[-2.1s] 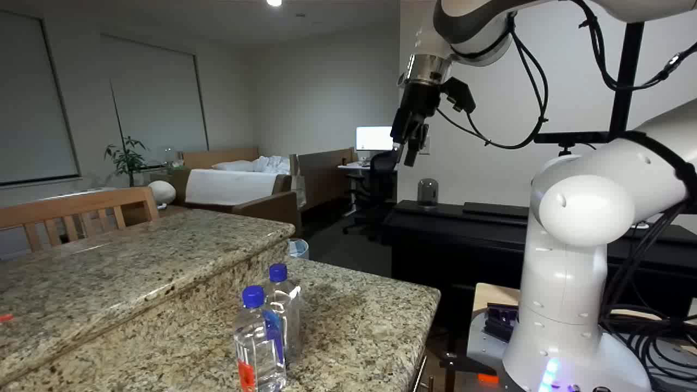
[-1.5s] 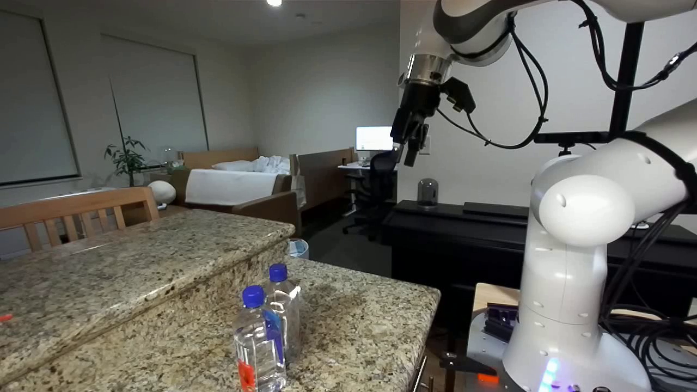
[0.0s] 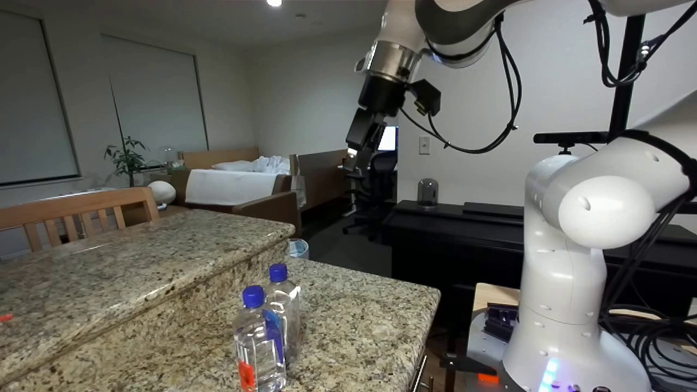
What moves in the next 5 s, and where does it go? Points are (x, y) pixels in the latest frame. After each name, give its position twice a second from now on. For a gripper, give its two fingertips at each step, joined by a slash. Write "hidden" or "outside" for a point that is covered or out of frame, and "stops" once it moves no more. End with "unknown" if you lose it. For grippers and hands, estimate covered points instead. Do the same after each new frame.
gripper: (362, 169)/(349, 171) (326, 175)/(312, 182) (308, 207)/(292, 221) (308, 206)/(293, 219) (328, 220)/(323, 231) (350, 208)/(350, 220) (350, 209)/(351, 220) (351, 209)/(351, 220) (334, 210)/(330, 222) (295, 236)/(279, 254) (290, 260)/(263, 280)

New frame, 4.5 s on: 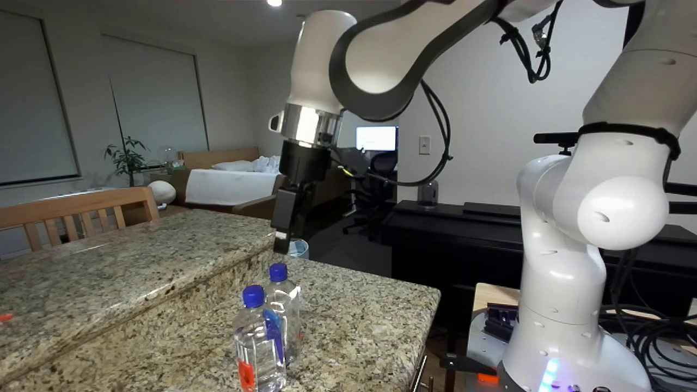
Fiji water bottle with blue cap: (283, 315) (283, 315) (284, 315) (287, 319) (290, 321) (290, 321) (290, 321) (289, 321) (277, 309) (265, 297) (255, 286)
gripper: (297, 234)/(281, 251) (291, 258)/(265, 278) (280, 279)/(260, 294) (275, 281)/(269, 285) (279, 281)/(272, 286) (289, 269)/(268, 284) (300, 271)/(277, 291) (297, 282)/(286, 291) (296, 282)/(286, 291) (287, 274)/(277, 282) (265, 252)/(254, 260)

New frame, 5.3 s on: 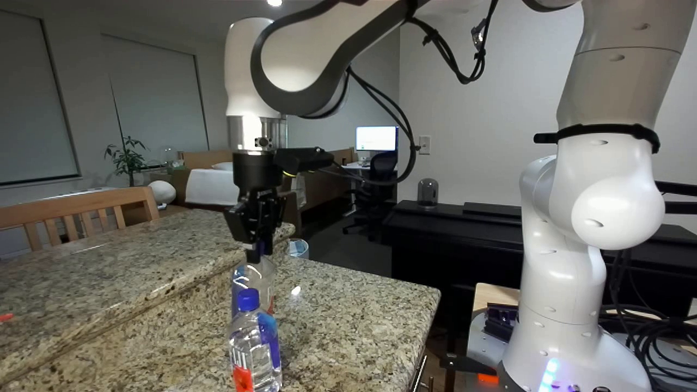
Fiji water bottle with blue cap: (254, 286) (224, 275) (222, 270) (222, 269) (225, 270) (224, 275) (221, 283) (216, 290) (212, 292) (209, 294) (206, 297)
gripper: (266, 255)/(255, 262) (238, 236)/(227, 243) (238, 233)/(226, 239) (229, 233)/(215, 239) (234, 234)/(218, 239) (232, 235)/(215, 239) (230, 241)/(214, 246) (219, 261)/(203, 266) (218, 259)/(202, 264) (212, 262)/(195, 268) (209, 264)/(193, 270)

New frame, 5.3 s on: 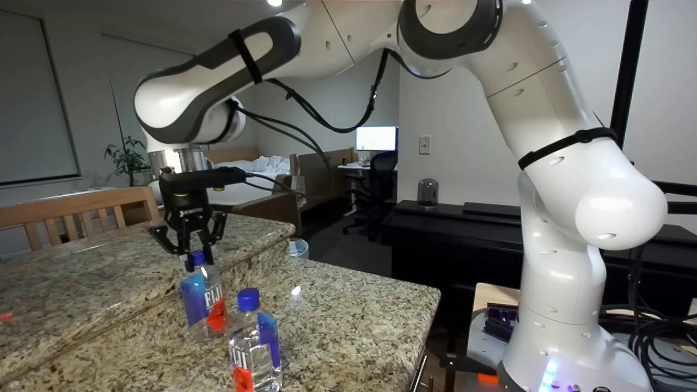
gripper: (209, 264)/(193, 270) (216, 260)/(184, 272) (215, 244)/(169, 259) (242, 233)/(199, 250) (294, 255)/(260, 277) (295, 257)/(261, 279) (254, 282)/(193, 297) (203, 317)/(117, 324) (188, 257)/(111, 243) (255, 244)/(190, 240) (296, 271)/(234, 272)

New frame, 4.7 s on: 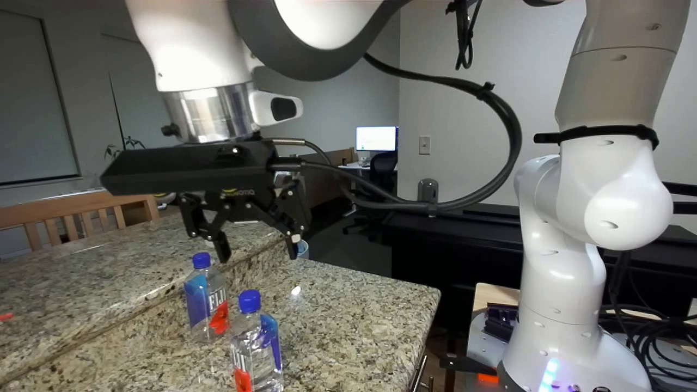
gripper: (291, 254)/(229, 257) (282, 279)/(221, 274) (273, 293)/(219, 279) (261, 292)/(209, 274) (263, 303)/(212, 286) (262, 319)/(218, 308) (246, 323)/(227, 319) (240, 317)/(226, 315) (259, 312)/(220, 307) (272, 300)/(221, 296) (263, 301)/(235, 300)

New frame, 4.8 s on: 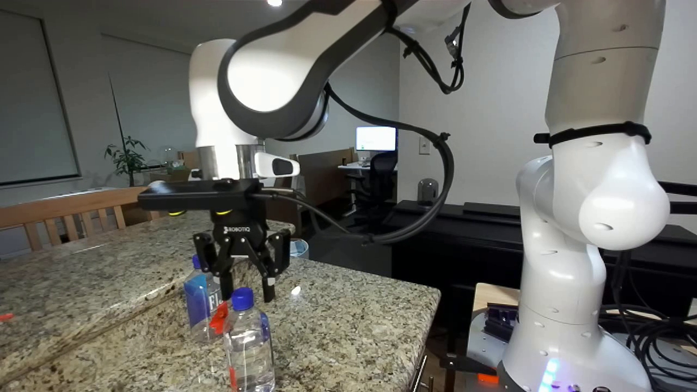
Fiji water bottle with blue cap: (249, 346) (248, 346) (246, 346) (230, 336) (216, 333) (206, 332) (206, 330) (202, 317) (185, 309) (180, 317) (186, 319)
gripper: (269, 299)/(230, 297) (253, 304)/(235, 303) (251, 304)/(232, 304) (236, 291)/(216, 291) (219, 280)/(196, 282) (218, 281)/(195, 284) (213, 282)/(190, 286) (213, 266)/(193, 272) (189, 257)/(172, 263) (185, 267)/(173, 273) (185, 268)/(175, 274)

